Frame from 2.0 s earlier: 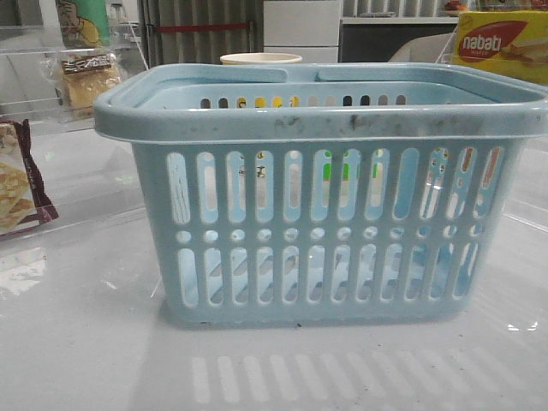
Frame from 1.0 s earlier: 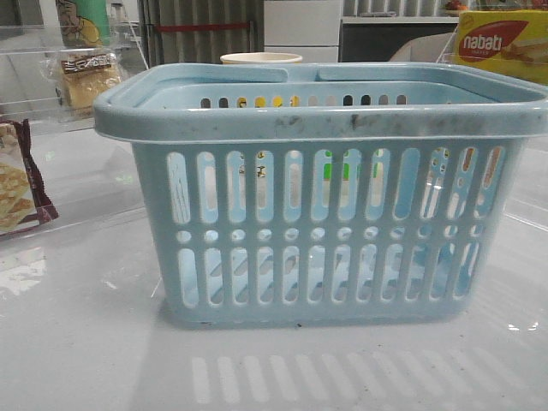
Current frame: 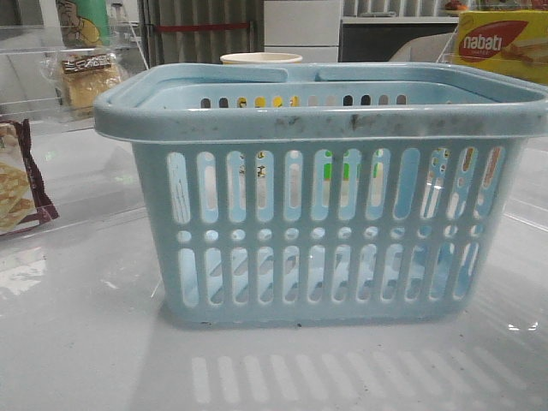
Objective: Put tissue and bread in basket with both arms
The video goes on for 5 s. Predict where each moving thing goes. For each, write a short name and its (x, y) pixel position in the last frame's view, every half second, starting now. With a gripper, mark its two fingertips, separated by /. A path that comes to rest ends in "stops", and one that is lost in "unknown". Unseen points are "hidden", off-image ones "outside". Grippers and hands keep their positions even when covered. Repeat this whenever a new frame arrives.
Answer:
black tissue pack: hidden hidden hidden hidden hidden hidden hidden hidden (310, 187) (331, 212) (358, 244)

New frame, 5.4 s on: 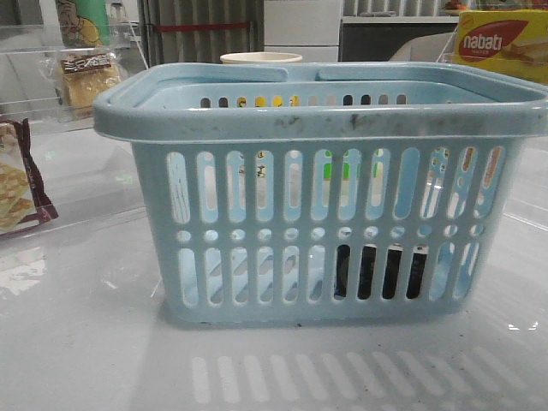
bread in clear wrapper: (89, 83) (89, 83) (89, 83) (90, 82) (87, 73) hidden hidden hidden (278, 193) (265, 219) (265, 219)
left gripper: outside outside (39, 79)/(102, 81) (50, 87)/(98, 89) (60, 77)/(85, 80) outside outside outside (261, 160)/(293, 162) (252, 70)/(293, 82) outside

